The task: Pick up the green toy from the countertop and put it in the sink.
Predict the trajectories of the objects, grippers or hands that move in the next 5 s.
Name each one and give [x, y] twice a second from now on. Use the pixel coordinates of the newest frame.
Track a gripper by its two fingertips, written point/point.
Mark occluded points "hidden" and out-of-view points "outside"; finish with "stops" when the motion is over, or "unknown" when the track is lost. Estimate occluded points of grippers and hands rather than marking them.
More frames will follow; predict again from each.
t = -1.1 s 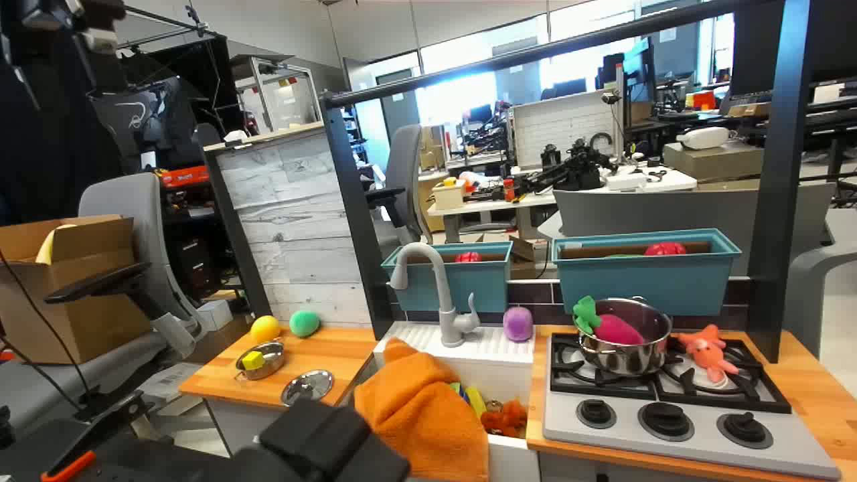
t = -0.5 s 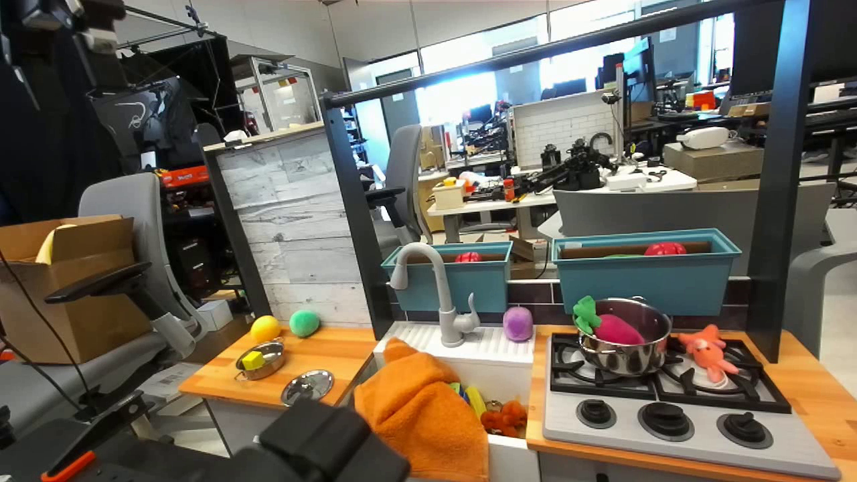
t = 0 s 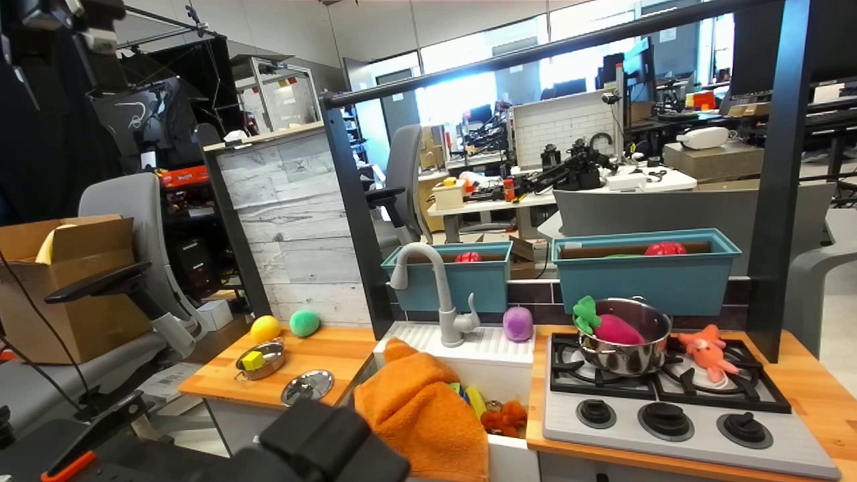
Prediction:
gripper: [113, 87]/[61, 111] [113, 87]/[61, 111] [113, 87]/[61, 111] [113, 87]/[61, 111] [140, 107]/[87, 126] [200, 223]/[148, 234] [253, 235]/[213, 247] [289, 233]/[257, 246] [311, 263]/[282, 276] [311, 300]/[280, 312] [309, 310]/[275, 322]

